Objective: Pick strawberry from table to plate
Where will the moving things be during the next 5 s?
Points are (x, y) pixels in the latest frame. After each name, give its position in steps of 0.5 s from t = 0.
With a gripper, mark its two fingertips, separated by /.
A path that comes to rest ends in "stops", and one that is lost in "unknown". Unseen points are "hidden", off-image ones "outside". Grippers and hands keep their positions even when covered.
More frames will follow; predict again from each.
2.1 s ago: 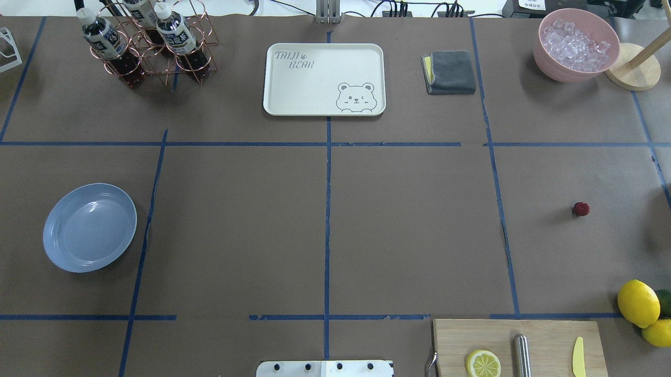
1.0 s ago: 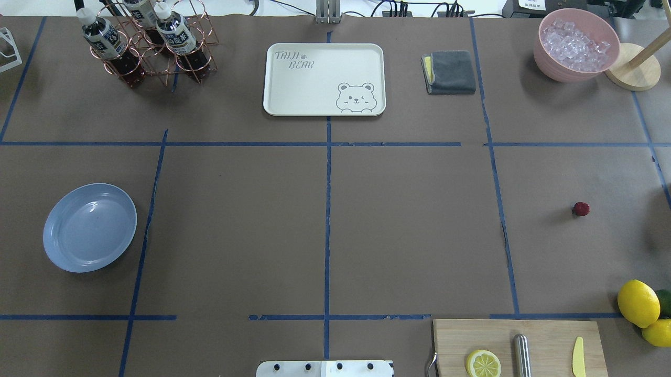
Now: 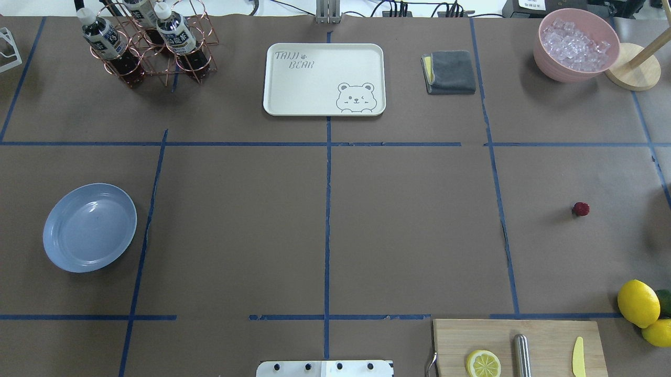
blue plate: (90, 227) (90, 227) (90, 227) (90, 227) (90, 227) (90, 227) (93, 228) (117, 214) (211, 208) (297, 203) (329, 204)
robot's left gripper: outside outside (3, 199)/(32, 206) (25, 211)/(54, 217) (38, 210)/(67, 217) (45, 212)/(71, 218) (56, 216)/(74, 221) (79, 210)/(83, 210) (164, 192)/(166, 192) (257, 210)/(259, 210) (287, 213)/(289, 212)

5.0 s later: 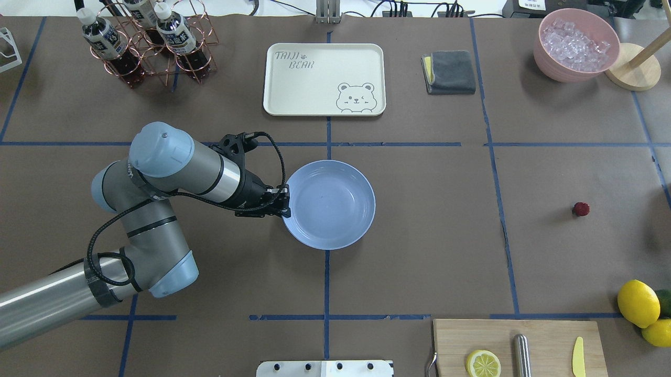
robot's left gripper: (286, 213)/(289, 212) (291, 218)/(293, 217) (291, 223)/(296, 221) (280, 224)/(303, 217) stops
robot's right gripper: outside outside outside (648, 189)/outside (593, 210)/(625, 202) (572, 219)/(605, 209) (565, 222)/(597, 212) (563, 219)/(590, 210) (565, 217)/(586, 210) stops

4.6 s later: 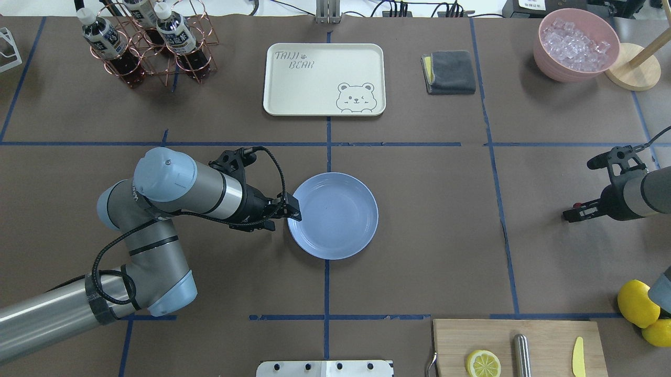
red strawberry: (578, 209) (568, 206) (558, 202) (542, 199) (433, 208) (331, 221) hidden hidden hidden hidden hidden
robot's left gripper: (276, 225)/(300, 216) (276, 225)/(300, 216) (275, 225)/(300, 216) (278, 224)/(303, 215) (264, 211)/(288, 201) (207, 174)/(234, 166) (149, 156)/(179, 153) (143, 154)/(174, 152) stops
robot's right gripper: (565, 215)/(588, 208) (568, 213)/(590, 206) (570, 210)/(582, 206) (535, 202)/(547, 199) (424, 206)/(436, 207) (327, 219)/(341, 221) (314, 216)/(328, 218) (321, 215)/(335, 217) (324, 216)/(338, 217) (326, 217)/(339, 219) (314, 213)/(351, 218)

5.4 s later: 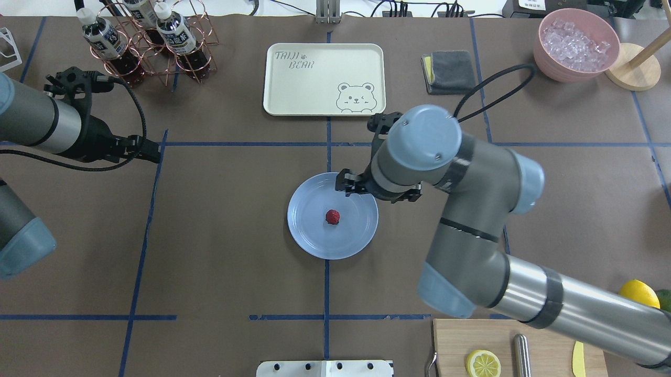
robot's left gripper: (121, 156)/(157, 157) (40, 137)/(81, 146) outside outside outside outside outside outside outside outside outside
robot's right gripper: (351, 192)/(393, 198) (477, 177)/(521, 172) (605, 172)/(647, 161) outside outside outside stops

